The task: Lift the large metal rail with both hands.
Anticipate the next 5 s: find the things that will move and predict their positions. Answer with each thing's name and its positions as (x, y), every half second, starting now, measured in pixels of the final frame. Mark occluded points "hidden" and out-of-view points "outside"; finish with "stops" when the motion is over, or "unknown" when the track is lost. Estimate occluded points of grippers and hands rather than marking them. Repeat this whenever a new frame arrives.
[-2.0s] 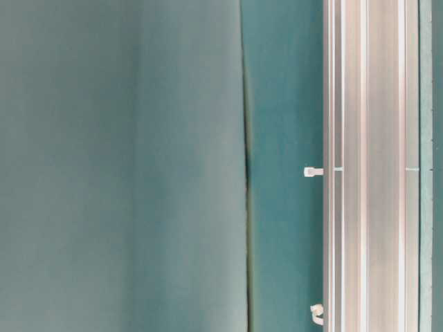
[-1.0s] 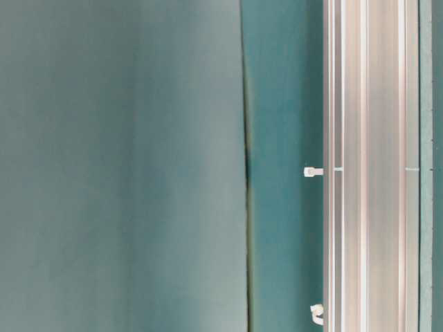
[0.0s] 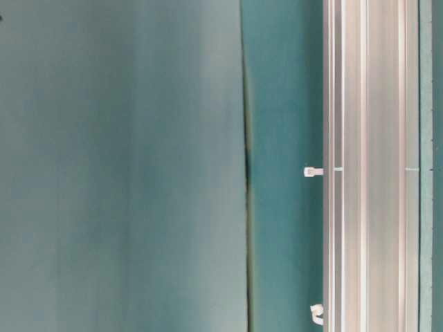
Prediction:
large silver metal rail: (371, 168) (371, 168) (371, 168) (371, 168) (371, 168) (371, 168) (371, 168) (371, 168) (370, 168) (241, 164) (112, 159)

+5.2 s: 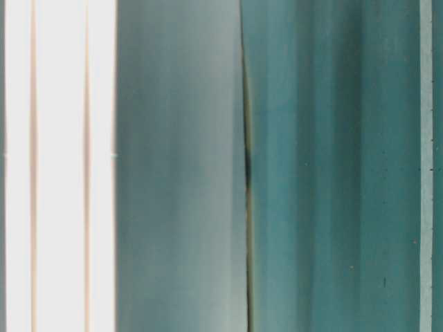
large silver metal rail: (60, 158) (1, 151) hidden hidden hidden (207, 158) (262, 163) (324, 168) (357, 170) (367, 169) (372, 169)

